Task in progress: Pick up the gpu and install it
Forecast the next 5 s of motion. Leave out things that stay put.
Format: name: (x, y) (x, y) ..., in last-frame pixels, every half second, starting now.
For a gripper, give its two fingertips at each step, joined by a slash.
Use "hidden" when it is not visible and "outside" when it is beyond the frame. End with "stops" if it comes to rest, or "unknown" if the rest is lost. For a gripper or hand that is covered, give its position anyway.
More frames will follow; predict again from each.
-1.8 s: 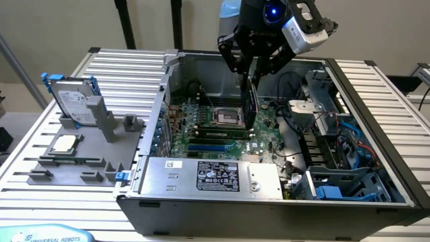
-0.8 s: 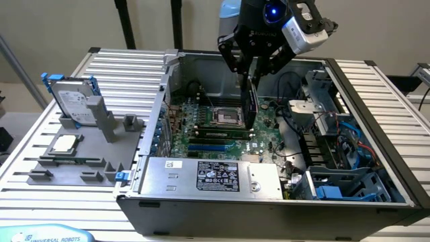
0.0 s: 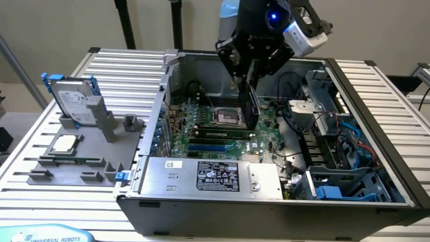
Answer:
black graphics card: (247, 100) (247, 101) (247, 102) (246, 102) (246, 104) (245, 104) (244, 105) (244, 106) stops
gripper: (250, 91)/(242, 91) (250, 92)/(242, 93) (249, 94)/(241, 95) (248, 95)/(241, 97) (248, 96)/(241, 99) (247, 97)/(241, 100) (247, 99)/(241, 102) (246, 100)/(241, 103) (246, 101)/(241, 105) stops

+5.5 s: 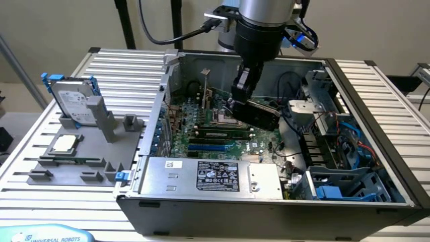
black graphics card: (241, 110) (241, 111) (240, 112) (239, 113) (238, 113) (236, 114) (227, 116) (219, 121) (214, 125) (211, 127) (209, 130)
gripper: (244, 104)/(241, 109) (243, 106)/(241, 111) (243, 107)/(241, 113) (242, 109)/(241, 114) (241, 110)/(241, 115) (236, 110)/(236, 116) (227, 112)/(227, 117) (219, 115)/(219, 121) (215, 121)/(214, 127) (212, 124)/(212, 130) (211, 127)/(210, 132)

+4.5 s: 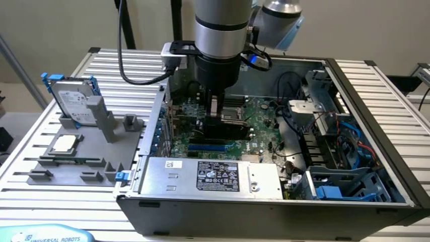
black graphics card: (211, 127) (209, 130) (207, 132) (207, 133) (206, 135) stops
gripper: (212, 124)/(212, 130) (211, 127)/(210, 132) (208, 129)/(208, 135) (208, 132)/(208, 138) stops

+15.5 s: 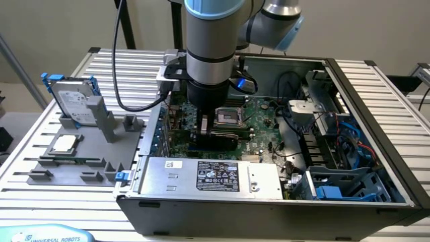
gripper: (205, 136)/(204, 142) (204, 136)/(203, 142) (204, 136)/(203, 142) (204, 137)/(203, 143) (204, 137)/(203, 143) (204, 137)/(203, 143) (204, 135)/(203, 143) (204, 131)/(203, 139) (204, 124)/(203, 133) (205, 118)/(204, 126) (205, 117)/(204, 125)

